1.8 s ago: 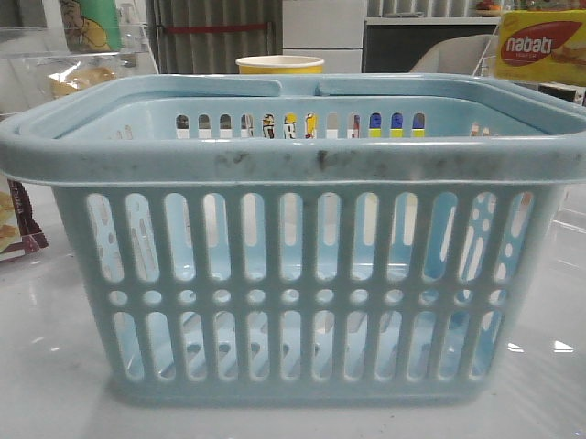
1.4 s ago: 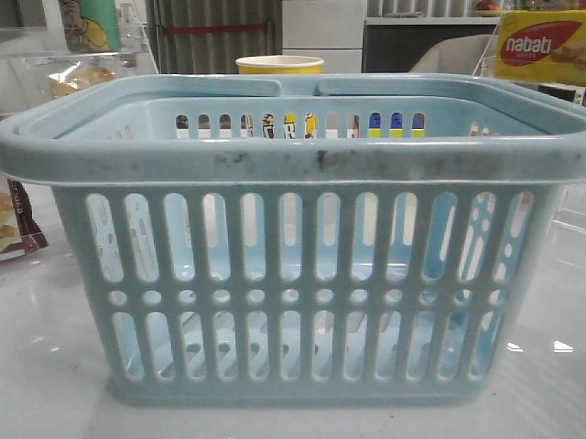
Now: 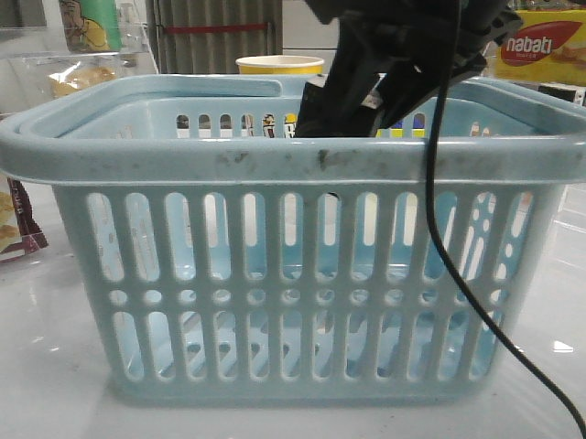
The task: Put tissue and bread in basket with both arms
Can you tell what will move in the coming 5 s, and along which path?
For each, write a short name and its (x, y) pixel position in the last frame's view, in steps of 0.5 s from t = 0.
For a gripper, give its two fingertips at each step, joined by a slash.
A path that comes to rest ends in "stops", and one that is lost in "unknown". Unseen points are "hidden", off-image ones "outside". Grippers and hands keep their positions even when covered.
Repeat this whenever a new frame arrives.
bread in clear wrapper: (84, 84) (84, 84) (84, 84) (84, 84) (84, 84) (84, 72) (121, 39) (187, 17) (256, 95) (252, 185) (249, 273)
black tissue pack: (333, 134) (360, 201) (387, 269) (393, 284) stops
left gripper: outside outside outside (25, 92)/(97, 85) (38, 97)/(92, 89) (55, 75)/(78, 67) outside outside (231, 23)/(244, 16) outside outside

